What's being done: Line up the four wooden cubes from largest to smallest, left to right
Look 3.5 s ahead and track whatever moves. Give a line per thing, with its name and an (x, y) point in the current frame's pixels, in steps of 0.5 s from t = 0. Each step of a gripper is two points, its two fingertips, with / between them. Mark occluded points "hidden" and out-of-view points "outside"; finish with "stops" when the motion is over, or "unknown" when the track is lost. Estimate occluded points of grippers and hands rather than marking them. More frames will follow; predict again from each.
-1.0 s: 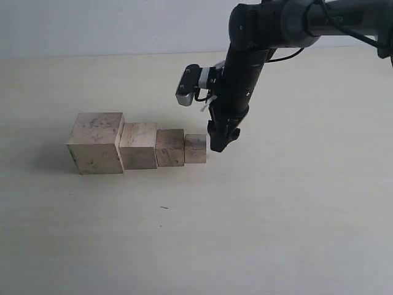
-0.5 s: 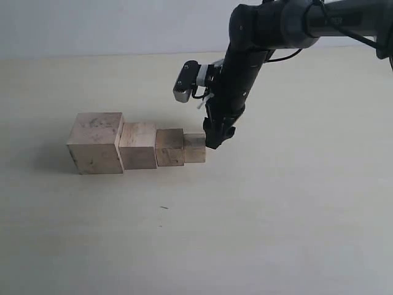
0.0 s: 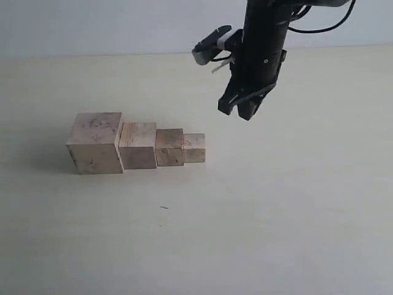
robot's right gripper: (244, 116)/(247, 113) (256, 11)/(256, 11) outside outside outside outside outside outside

